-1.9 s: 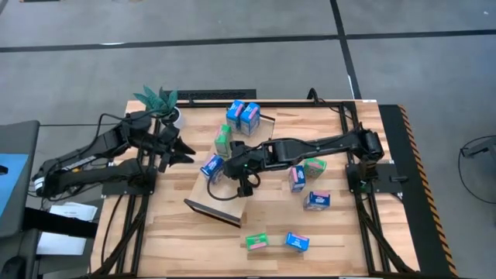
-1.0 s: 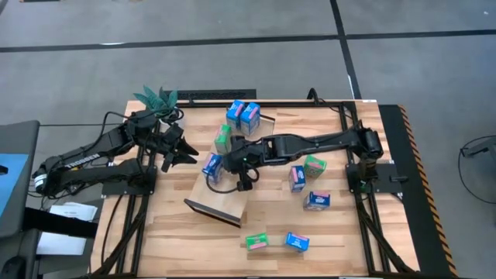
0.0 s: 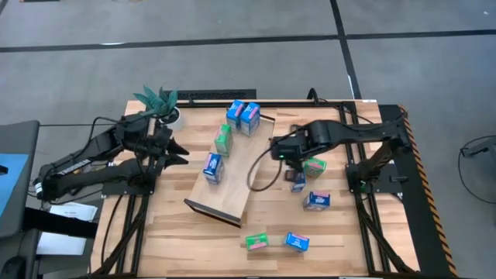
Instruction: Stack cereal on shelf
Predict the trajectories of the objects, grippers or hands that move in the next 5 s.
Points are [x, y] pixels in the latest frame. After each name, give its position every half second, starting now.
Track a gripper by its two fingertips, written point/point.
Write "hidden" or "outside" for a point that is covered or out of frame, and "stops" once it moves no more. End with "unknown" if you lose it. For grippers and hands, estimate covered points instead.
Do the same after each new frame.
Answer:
green cereal box: [313, 167] [313, 167] [313, 167] [313, 167] [313, 167] [312, 167] [299, 151] [281, 133] [260, 150] [257, 150] [254, 151]
left gripper: [189, 162]/[190, 153] [189, 158]/[188, 150] [189, 155]/[188, 146] stops
right gripper: [277, 155]/[275, 147] [300, 167]/[298, 154] [310, 173]/[310, 157] [311, 174]/[312, 159] [310, 172]/[312, 160] [309, 171]/[312, 161] [300, 155]/[301, 146] [284, 136]/[283, 127] [270, 152]/[267, 142] [266, 154]/[262, 144] [261, 155]/[256, 146]

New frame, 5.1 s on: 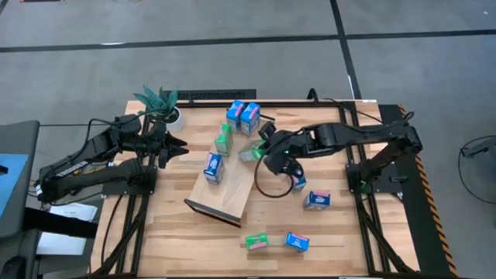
green cereal box: [253, 151] [253, 151] [253, 149] [249, 144] [247, 143] stops
right gripper: [260, 156]/[255, 146] [260, 155]/[254, 146] [260, 155]/[254, 145] [261, 155]/[258, 143] [261, 153]/[259, 142] [257, 146]/[256, 138] [253, 141]/[253, 136] [250, 145]/[250, 140] stops

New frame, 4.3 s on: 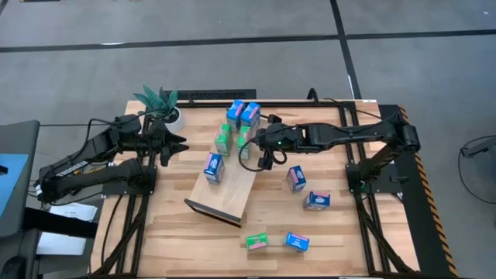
left gripper: [190, 147]/[187, 139] [190, 147]/[187, 139] [190, 146]/[186, 138] [190, 145]/[186, 137] [190, 143]/[187, 135] [191, 138]/[189, 130] [186, 129]/[188, 122] [184, 123]/[185, 116] [183, 119]/[184, 112] [184, 120]/[184, 113] [177, 124]/[178, 118]
right gripper: [251, 143]/[250, 139] [251, 145]/[250, 142] [250, 147]/[249, 144] [250, 149]/[249, 146] [253, 146]/[252, 143] [261, 139]/[262, 133] [279, 128]/[280, 122] [285, 134]/[286, 129] [279, 142]/[280, 137] [261, 151]/[262, 146] [260, 149]/[261, 144]

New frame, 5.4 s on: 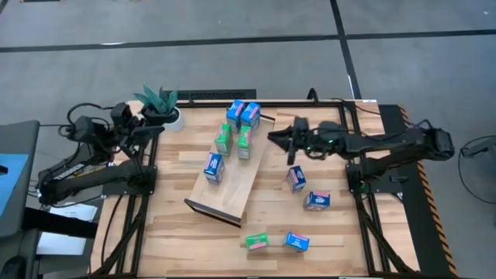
left gripper: [164, 129]/[164, 127] [162, 131]/[162, 129] [161, 129]/[160, 127] [160, 123]/[160, 121] [160, 120]/[159, 117] [161, 118]/[159, 115] [162, 118]/[161, 116] [163, 119]/[162, 116] [164, 119]/[163, 117] [160, 122]/[160, 120] [151, 126]/[150, 123]
right gripper: [267, 137]/[267, 133] [276, 125]/[277, 121] [289, 117]/[290, 112] [288, 134]/[289, 127] [264, 152]/[265, 146] [251, 161]/[252, 157] [253, 160]/[253, 155] [250, 155]/[250, 150] [252, 154]/[252, 149] [272, 148]/[273, 141] [300, 134]/[303, 123]

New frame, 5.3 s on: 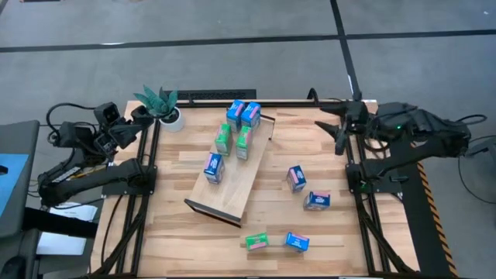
left gripper: [144, 127]/[143, 125] [156, 126]/[156, 124] [162, 127]/[161, 125] [165, 128]/[165, 125] [167, 127]/[167, 125] [170, 129]/[169, 127] [170, 138]/[175, 132] [170, 142]/[177, 135] stops
right gripper: [314, 122]/[319, 109] [312, 128]/[320, 114] [310, 158]/[324, 150] [310, 190]/[327, 185] [311, 221]/[328, 217] [310, 234]/[329, 233] [304, 227]/[334, 231] [301, 224]/[334, 228] [297, 234]/[331, 240] [291, 238]/[323, 244] [287, 239]/[318, 245]

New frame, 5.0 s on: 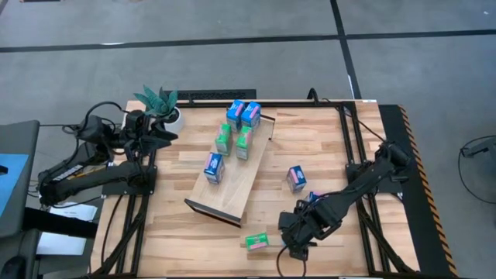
light blue cereal box: hidden hidden hidden hidden hidden hidden [288, 143] [275, 126] [269, 136] stops
left gripper: [172, 144]/[178, 137] [172, 144]/[179, 137] [172, 146]/[179, 139] [172, 146]/[179, 139] [172, 146]/[179, 139] [173, 144]/[179, 137] [174, 138]/[179, 131] [175, 132]/[179, 126] stops
right gripper: [287, 239]/[318, 245] [285, 239]/[314, 247] [285, 239]/[307, 247] [286, 239]/[306, 247] [287, 232]/[307, 239] [288, 184]/[303, 191] [286, 138]/[293, 149] [274, 120]/[281, 130] [268, 130]/[274, 140] stops

